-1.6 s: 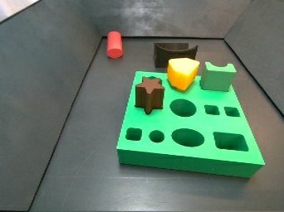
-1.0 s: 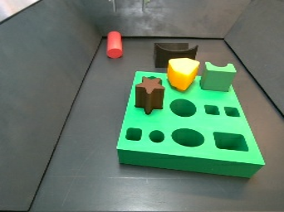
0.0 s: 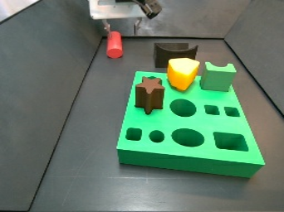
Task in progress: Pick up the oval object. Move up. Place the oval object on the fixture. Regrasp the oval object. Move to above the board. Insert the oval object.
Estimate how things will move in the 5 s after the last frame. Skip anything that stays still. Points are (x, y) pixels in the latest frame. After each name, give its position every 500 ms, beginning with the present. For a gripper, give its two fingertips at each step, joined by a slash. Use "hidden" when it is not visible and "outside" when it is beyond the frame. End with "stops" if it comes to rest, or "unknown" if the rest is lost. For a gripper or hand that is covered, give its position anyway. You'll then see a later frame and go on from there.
red oval peg: (114, 45) (116, 45) (117, 45) (117, 43) (117, 37) (118, 30) (118, 19) (116, 7) (116, 0) (124, 3) (138, 6)
gripper: (135, 36)/(113, 37) (129, 45)/(108, 45) (122, 46)/(113, 46) (123, 46)/(113, 46) (125, 44)/(115, 44) (124, 32)/(113, 33) (124, 22)/(113, 23) (123, 8)/(112, 9) outside (135, 5)/(122, 5) (146, 10)/(133, 10)

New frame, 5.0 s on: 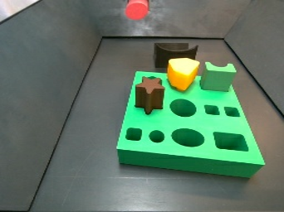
red oval peg: (138, 6) (149, 3) (161, 1) (171, 1) (177, 5) (179, 19) (179, 37) (177, 46) stops
gripper: (146, 10)/(133, 10) (158, 11)/(145, 12) (170, 6)/(156, 7) (181, 5)/(167, 6) (188, 6)/(174, 7) (185, 27)/(172, 27) (183, 49)/(171, 49) (190, 51)/(164, 51) (195, 33)/(167, 33) (194, 18)/(165, 18) (177, 19)/(147, 18)

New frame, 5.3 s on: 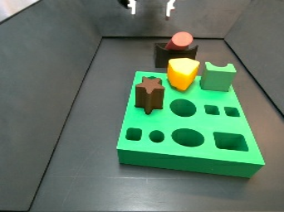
gripper: (167, 19)/(137, 17) (154, 41)/(125, 36) (150, 50)/(126, 39) (147, 51)/(130, 37) (145, 52)/(136, 33) (142, 53)/(141, 31) (148, 53)/(148, 30) (160, 53)/(160, 30) (170, 53)/(169, 30) (177, 53)/(176, 30) (182, 53)/(181, 30)

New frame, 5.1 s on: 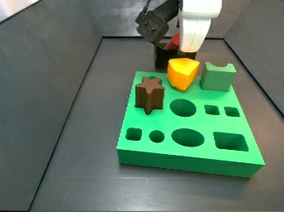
red oval peg: (177, 46) (177, 46) (177, 46) (177, 46) (177, 46) (177, 46) (177, 46) (178, 42) (180, 28) (183, 12) (181, 2)
gripper: (182, 53)/(181, 30) (182, 53)/(181, 30) (182, 53)/(181, 30) (182, 53)/(181, 30) (182, 53)/(181, 30) (182, 53)/(181, 30) (182, 53)/(181, 30) (182, 53)/(181, 30) (183, 26)/(183, 16) (188, 4)/outside outside

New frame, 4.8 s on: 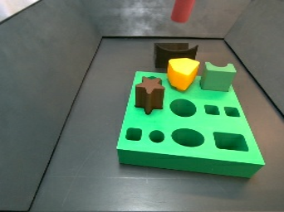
red oval peg: (184, 3) (175, 1) (157, 1) (128, 4) (124, 6) (130, 11) (136, 17) (139, 27) (140, 38) (150, 43) (160, 53)
gripper: outside outside outside outside outside outside outside outside outside (164, 11)/(144, 5) (173, 27)/(159, 19)

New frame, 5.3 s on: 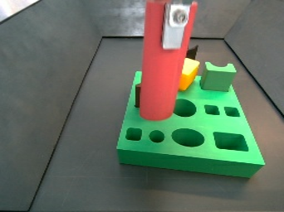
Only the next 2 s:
red oval peg: (165, 62) (173, 79) (192, 89) (207, 95) (206, 96)
gripper: (173, 45)/(162, 35) (179, 63)/(173, 52) (199, 79)/(192, 66) (215, 86)/(207, 72) (214, 87)/(208, 73)

